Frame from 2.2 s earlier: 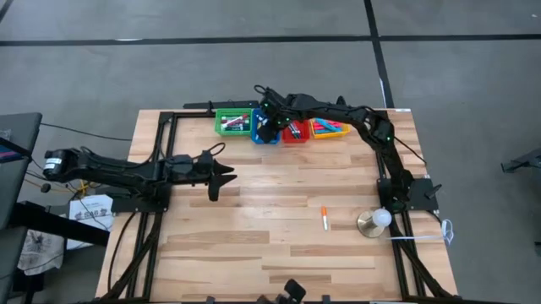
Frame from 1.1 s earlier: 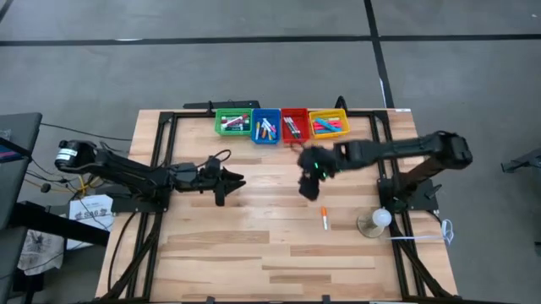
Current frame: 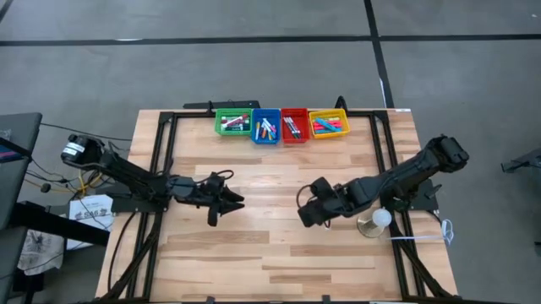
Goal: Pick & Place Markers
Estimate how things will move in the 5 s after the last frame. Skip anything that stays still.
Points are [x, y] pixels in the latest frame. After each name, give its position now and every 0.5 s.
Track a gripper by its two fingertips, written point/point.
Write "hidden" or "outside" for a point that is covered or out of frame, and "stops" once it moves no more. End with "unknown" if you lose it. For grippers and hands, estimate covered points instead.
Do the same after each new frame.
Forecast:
robot's left gripper: [245, 200]/[245, 206] [244, 207]/[242, 213] [243, 209]/[241, 216] [242, 214]/[240, 220] [242, 214]/[240, 220] [242, 213]/[240, 219] [244, 204]/[243, 210] [245, 195]/[245, 200] stops
robot's right gripper: [305, 206]/[312, 201] [315, 215]/[324, 211] [320, 220]/[327, 217] [319, 220]/[321, 219] [298, 207]/[299, 206] [274, 158]/[275, 157] [265, 121]/[266, 121] [261, 122]/[263, 121] [264, 123]/[268, 120] [262, 124]/[268, 120] [259, 121]/[265, 117]

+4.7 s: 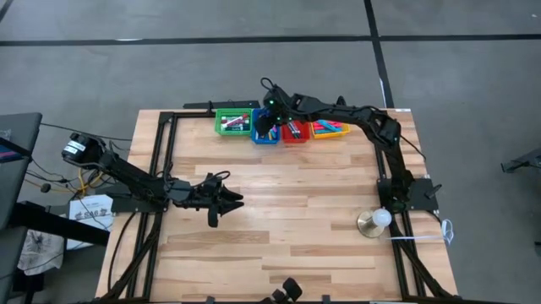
robot's left gripper: [244, 198]/[244, 204] [244, 198]/[244, 204] [244, 198]/[244, 204] [225, 185]/[222, 192] [197, 171]/[194, 179] [200, 170]/[198, 177] [200, 170]/[198, 176] [201, 168]/[199, 174] [208, 173]/[207, 180] stops
robot's right gripper: [261, 123]/[267, 120] [258, 120]/[264, 116] [258, 120]/[263, 117] [255, 119]/[259, 114] [284, 110]/[288, 103] [318, 124]/[321, 119] [330, 140]/[334, 136] [331, 157]/[334, 152] stops

